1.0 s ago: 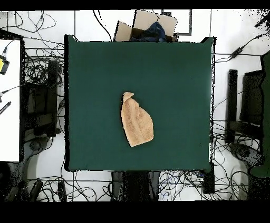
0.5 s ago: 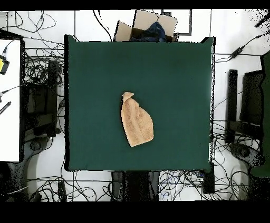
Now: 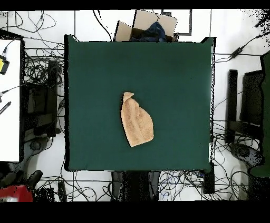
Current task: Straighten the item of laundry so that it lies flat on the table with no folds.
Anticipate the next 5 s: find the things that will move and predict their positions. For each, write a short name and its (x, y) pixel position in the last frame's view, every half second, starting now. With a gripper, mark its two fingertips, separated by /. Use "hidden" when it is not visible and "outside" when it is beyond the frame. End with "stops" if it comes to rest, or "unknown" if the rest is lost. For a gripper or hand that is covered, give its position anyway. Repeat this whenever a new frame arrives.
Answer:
gripper: (11, 173)/(32, 171) (18, 128)/(37, 126) (25, 103)/(41, 102) (43, 90)/(58, 89) (58, 71)/(72, 71) (82, 59)/(94, 60) (108, 85)/(119, 86) (128, 100)/(138, 102) (123, 104)/(134, 106) (116, 106)/(127, 108) (115, 104)/(125, 105)

